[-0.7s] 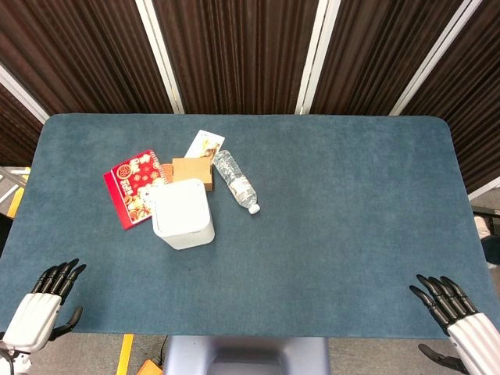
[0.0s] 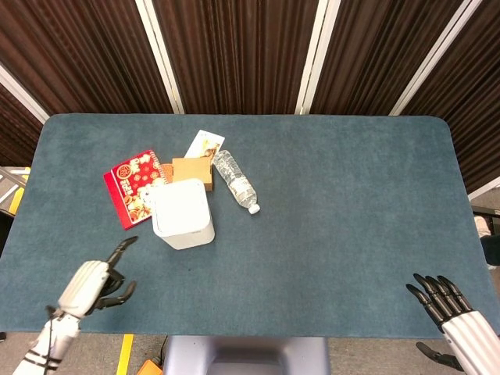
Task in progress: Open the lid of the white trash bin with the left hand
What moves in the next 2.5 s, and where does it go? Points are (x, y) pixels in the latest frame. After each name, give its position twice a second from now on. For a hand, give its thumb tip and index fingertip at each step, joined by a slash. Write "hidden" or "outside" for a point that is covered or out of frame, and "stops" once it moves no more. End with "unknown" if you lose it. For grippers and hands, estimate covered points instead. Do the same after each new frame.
left hand: (134, 283)/(137, 237) (170, 266)/(177, 224) (186, 261)/(192, 220) (185, 258)/(193, 215) (158, 266)/(165, 224) (115, 289)/(119, 246)
right hand: (416, 344)/(407, 285) (422, 345)/(412, 285) stops

